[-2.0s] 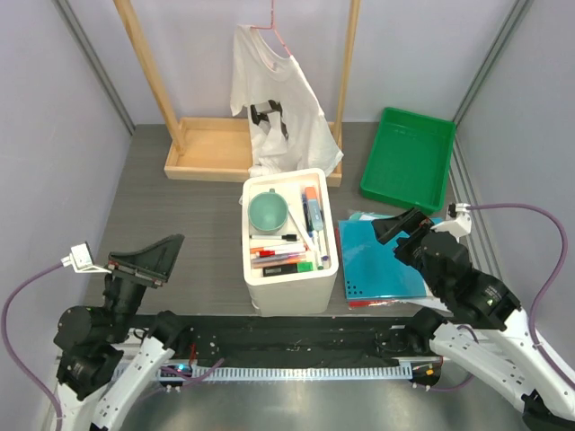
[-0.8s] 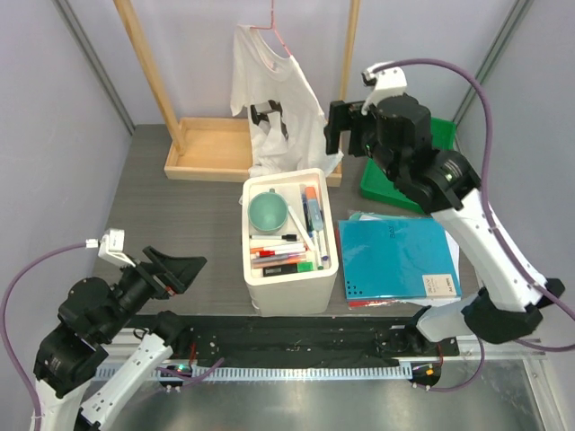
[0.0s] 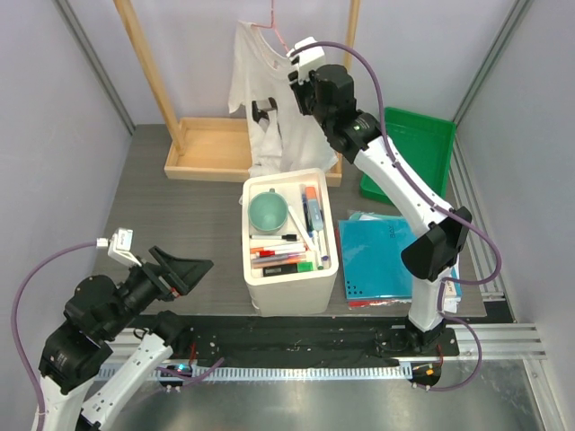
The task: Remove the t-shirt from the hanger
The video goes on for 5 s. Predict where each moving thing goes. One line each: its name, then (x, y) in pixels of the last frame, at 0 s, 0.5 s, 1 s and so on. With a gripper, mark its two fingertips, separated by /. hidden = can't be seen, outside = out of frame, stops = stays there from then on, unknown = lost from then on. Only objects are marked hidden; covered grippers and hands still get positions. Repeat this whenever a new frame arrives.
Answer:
white t-shirt: (280, 110) (286, 111) (283, 105) (285, 104) (287, 114) (281, 125) (276, 130) (275, 131) (284, 131) (282, 131) (279, 131)
pink wire hanger: (275, 55) (279, 55) (276, 45) (279, 46) (277, 60) (268, 74) (261, 77) (257, 78) (254, 81) (248, 81) (242, 80)
robot's left gripper: (194, 266)/(212, 259) (194, 269)/(209, 263) (196, 253)/(211, 249) (217, 161)/(236, 153) (235, 53)/(262, 46) (252, 35)/(271, 35) (255, 41)/(271, 44) (260, 41)/(269, 42) (253, 42)/(253, 42) (234, 31)/(235, 31) (221, 35)/(221, 35)
robot's right gripper: (299, 89)/(307, 85) (302, 85)/(303, 84) (300, 75)/(301, 75) (314, 89)/(315, 89) (312, 99)/(313, 99) (307, 110)/(308, 110) (303, 114)/(304, 114) (305, 114)/(305, 114) (314, 102)/(322, 94) (323, 95)/(362, 73) (333, 117)/(363, 102)

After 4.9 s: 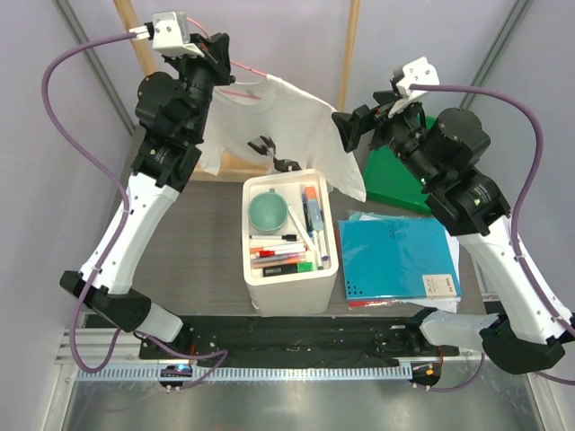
white t-shirt: (279, 131) (280, 130) (282, 127) (291, 133) (280, 137) (242, 180) (234, 190) stops
pink wire hanger: (243, 81) (241, 78) (238, 75) (230, 80) (222, 79) (219, 71) (227, 82) (237, 94) (245, 102) (268, 102) (303, 85)
robot's left gripper: (224, 33)/(225, 33) (218, 29)/(219, 29) (204, 29)/(205, 29) (193, 38)/(193, 38) (185, 32)/(186, 32) (187, 16)/(188, 16) (208, 27)/(209, 27) (232, 41)/(233, 41) (249, 51)/(249, 51) (244, 56)/(257, 59) (204, 74)/(236, 74)
robot's right gripper: (335, 113)/(373, 93) (330, 123)/(349, 114) (343, 118)/(343, 118) (396, 126)/(397, 126) (392, 125)/(392, 125) (317, 114)/(352, 109) (332, 128)/(367, 114) (315, 126)/(338, 105) (303, 130)/(315, 120) (309, 134)/(310, 133) (341, 127)/(342, 127)

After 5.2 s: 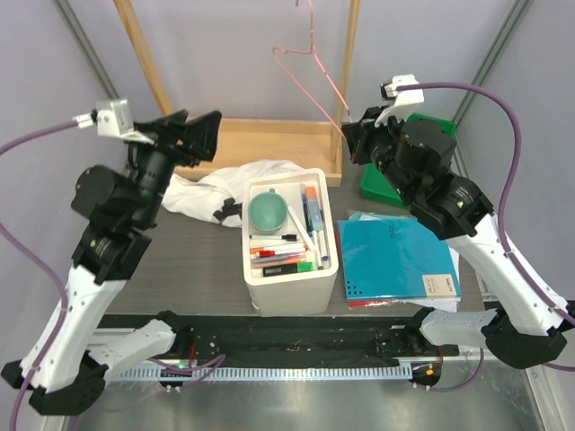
white t-shirt: (234, 190) (234, 190) (234, 190) (234, 190) (234, 190) (234, 190) (234, 190) (234, 190) (235, 186) (233, 181) (233, 155)
pink wire hanger: (315, 78) (307, 59) (299, 41) (310, 52) (301, 47) (314, 53) stops
robot's left gripper: (188, 110)/(217, 110) (176, 190)/(195, 189) (160, 220)/(174, 220) (160, 228)/(173, 226) (194, 231)/(209, 220) (204, 209)/(220, 185) (216, 220)/(222, 191) (228, 217)/(232, 189) (236, 198)/(236, 192) (237, 169)/(237, 168) (238, 113)/(238, 113)
robot's right gripper: (346, 126)/(347, 126) (319, 81)/(320, 81) (305, 81)/(306, 82) (282, 98)/(293, 107) (303, 124)/(338, 131) (319, 157)/(354, 157) (348, 139)/(387, 145) (372, 137)/(411, 144) (365, 138)/(403, 145) (343, 140)/(378, 143) (325, 134)/(358, 133)

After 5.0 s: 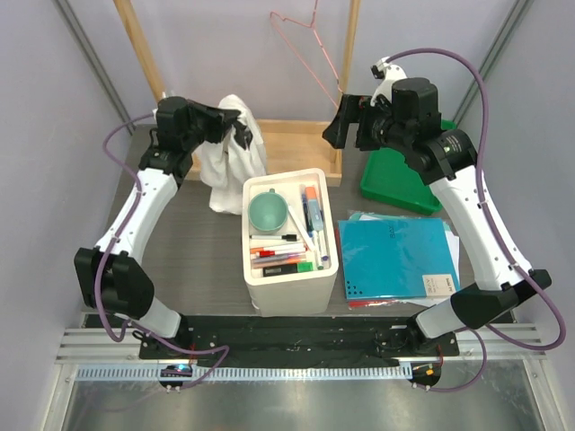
white t-shirt: (233, 155) (261, 124) (280, 124) (283, 122) (288, 122) (315, 114) (357, 106) (398, 114) (405, 133) (405, 144) (403, 155)
robot's left gripper: (238, 113)/(238, 113) (259, 86)/(259, 85) (279, 83)/(279, 82) (287, 81)/(287, 80) (277, 99)/(277, 83) (240, 122)/(249, 106) (223, 152)/(238, 139) (208, 152)/(227, 142) (190, 152)/(215, 145) (193, 155)/(218, 148) (187, 157)/(216, 151)
robot's right gripper: (325, 134)/(357, 133) (300, 131)/(328, 119) (277, 125)/(301, 109) (278, 116)/(295, 106) (287, 104)/(289, 103) (309, 93)/(310, 93) (375, 80)/(377, 80) (414, 78)/(416, 78) (427, 96)/(429, 97) (430, 110)/(432, 110) (426, 120)/(427, 121)

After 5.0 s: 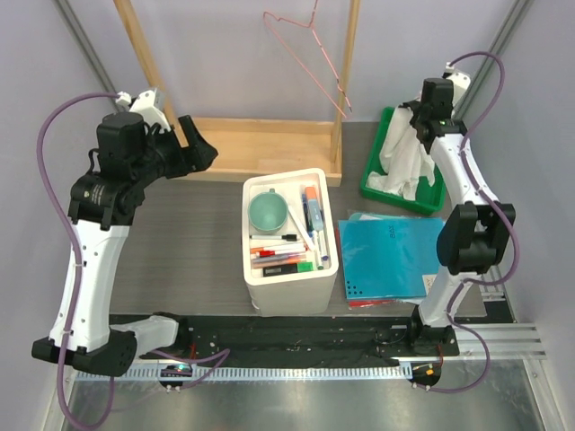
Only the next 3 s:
robot's left gripper: (187, 157)/(216, 151) (182, 159)/(212, 153) (189, 159)/(219, 152) (205, 161)/(233, 156) (212, 179)/(238, 171) (208, 227)/(226, 213) (219, 243)/(223, 232)
robot's right gripper: (426, 120)/(427, 121) (422, 144)/(423, 145) (419, 157)/(425, 163) (421, 142)/(446, 158) (366, 168)/(395, 181) (364, 207)/(391, 221) (361, 239)/(381, 251)

